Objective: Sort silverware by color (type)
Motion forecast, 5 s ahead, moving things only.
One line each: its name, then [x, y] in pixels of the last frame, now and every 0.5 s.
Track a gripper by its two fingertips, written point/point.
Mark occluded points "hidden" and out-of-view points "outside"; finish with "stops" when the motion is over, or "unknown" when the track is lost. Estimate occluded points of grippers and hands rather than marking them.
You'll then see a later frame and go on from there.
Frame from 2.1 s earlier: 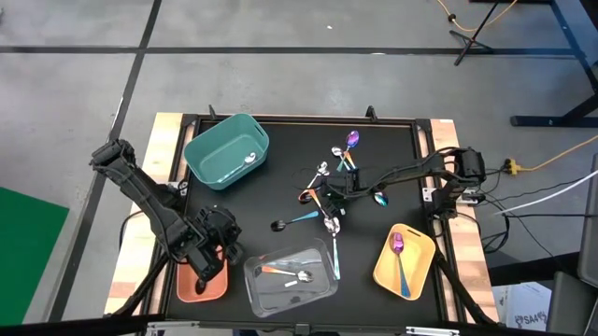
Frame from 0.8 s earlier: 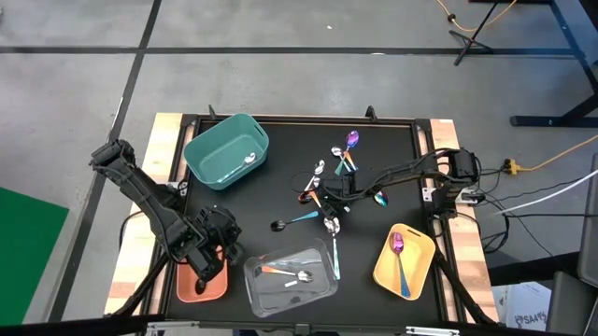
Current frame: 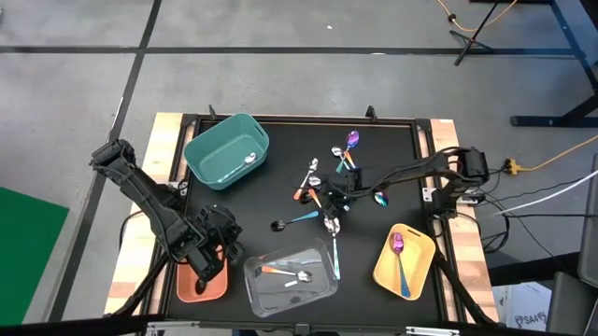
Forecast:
small silver spoon: [329, 192] [313, 186] [286, 169] [282, 157] [282, 155] [282, 155] [281, 155] [282, 156] [282, 156] hidden hidden
robot's left gripper: [241, 228]/[242, 229] [248, 213]/[249, 214] [254, 190]/[260, 195] [273, 173]/[281, 180] [280, 159]/[287, 164] [281, 151]/[288, 155] [281, 150]/[288, 154] [283, 151]/[286, 153] [286, 153]/[288, 154] [288, 154]/[289, 155] [273, 150]/[274, 151]
robot's right gripper: [335, 199]/[335, 199] [320, 194]/[320, 194] [290, 179]/[291, 179] [286, 161]/[287, 161] [287, 160]/[287, 160] [288, 160]/[288, 160] [287, 165]/[287, 165] [287, 165]/[287, 165] [287, 167]/[287, 166] [294, 177]/[296, 170] [317, 184]/[320, 177]

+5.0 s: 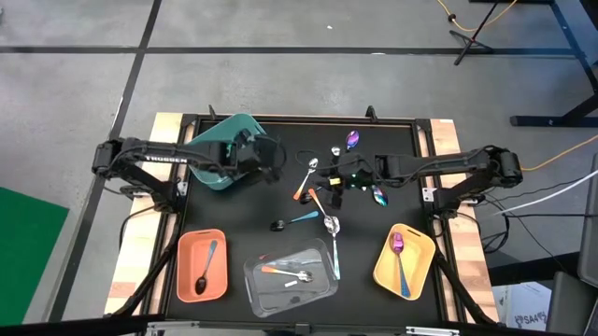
small silver spoon: hidden [239, 153] [235, 155] [233, 158] [232, 161] [231, 163] stops
robot's left gripper: [273, 150]/[274, 151] [248, 144]/[249, 145] [241, 149]/[241, 150] [239, 155]/[240, 157] [238, 155]/[239, 157] [239, 157]/[239, 159] [238, 155]/[240, 161] [238, 155]/[240, 161] [238, 155]/[239, 159] [240, 152]/[242, 156] [251, 160]/[252, 164]

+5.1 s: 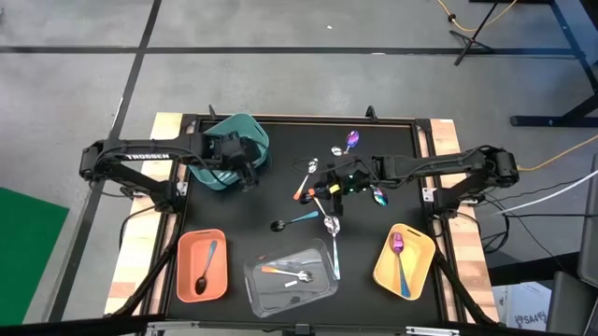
robot's left gripper: [254, 162]/[255, 166] [264, 170]/[265, 174] [265, 174]/[266, 178] [265, 173]/[266, 177] [266, 173]/[267, 177] [263, 171]/[265, 175] [255, 165]/[256, 169] [246, 160]/[248, 164] [248, 168]/[249, 171] [254, 172]/[255, 174] [278, 184]/[280, 187]
robot's right gripper: [313, 197]/[313, 189] [308, 212]/[307, 205] [303, 220]/[301, 213] [300, 223]/[298, 217] [299, 223]/[298, 216] [299, 221]/[298, 215] [298, 218]/[298, 217] [297, 215]/[297, 215] [291, 209]/[291, 209] [292, 205]/[292, 205] [312, 187]/[312, 187]

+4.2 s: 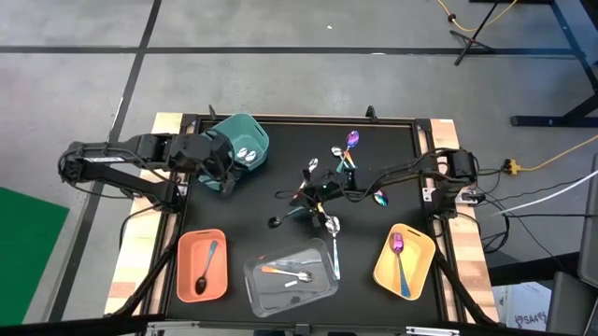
black spoon with bluish handle: [290, 214] [290, 214] [290, 214] [290, 214] [290, 214] [290, 214] [290, 214] [289, 214] [287, 211] [271, 220] [246, 236]
robot's left gripper: [248, 169]/[250, 172] [261, 175]/[263, 178] [289, 188]/[292, 195] [295, 205]/[298, 214] [293, 207]/[295, 217] [291, 210]/[293, 218] [292, 213]/[292, 214] [292, 212]/[292, 212] [291, 205]/[291, 205] [271, 216]/[271, 216] [249, 238]/[249, 238]
robot's right gripper: [290, 205]/[290, 205] [295, 200]/[295, 200] [324, 182]/[324, 182] [334, 180]/[334, 180] stops

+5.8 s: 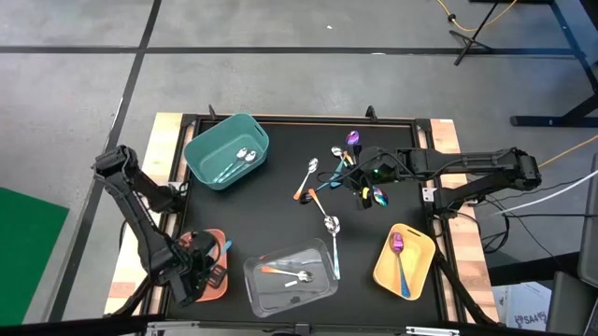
robot's left gripper: [214, 262]/[214, 262] [204, 263]/[204, 263] [207, 262]/[207, 262] [207, 262]/[208, 262] [206, 261]/[211, 263] [205, 261]/[212, 264] [206, 263]/[212, 266] [229, 261]/[234, 265] [247, 247]/[251, 252] stops
robot's right gripper: [335, 181]/[335, 181] [335, 181]/[335, 181] [335, 181]/[335, 181] [335, 181]/[335, 181] [335, 181]/[335, 181] [335, 181]/[335, 181] [335, 183]/[335, 178] [345, 185]/[344, 178] stops

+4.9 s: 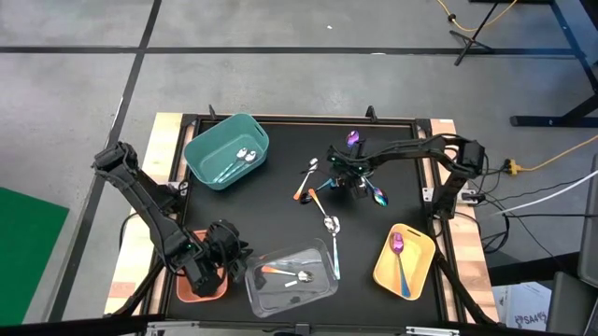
black spoon with bluish handle: [352, 180] [352, 180] [352, 180] [352, 180] [352, 179] [347, 174] [335, 166] [324, 159] [316, 154] [309, 150] [303, 146]
robot's left gripper: [249, 244]/[253, 250] [249, 245]/[253, 250] [249, 244]/[253, 250] [251, 242]/[255, 248] [256, 232]/[261, 237] [261, 221]/[265, 226] [263, 213]/[268, 218] [264, 203]/[270, 208] [270, 182]/[276, 186] [284, 166]/[290, 171] [296, 155]/[302, 160]
robot's right gripper: [346, 184]/[344, 179] [348, 183]/[346, 177] [348, 185]/[347, 179] [348, 183]/[348, 182] [348, 182]/[348, 182] [346, 177]/[346, 177] [345, 172]/[345, 172] [322, 159]/[322, 159] [309, 146]/[309, 146] [302, 143]/[302, 143] [302, 143]/[302, 143]

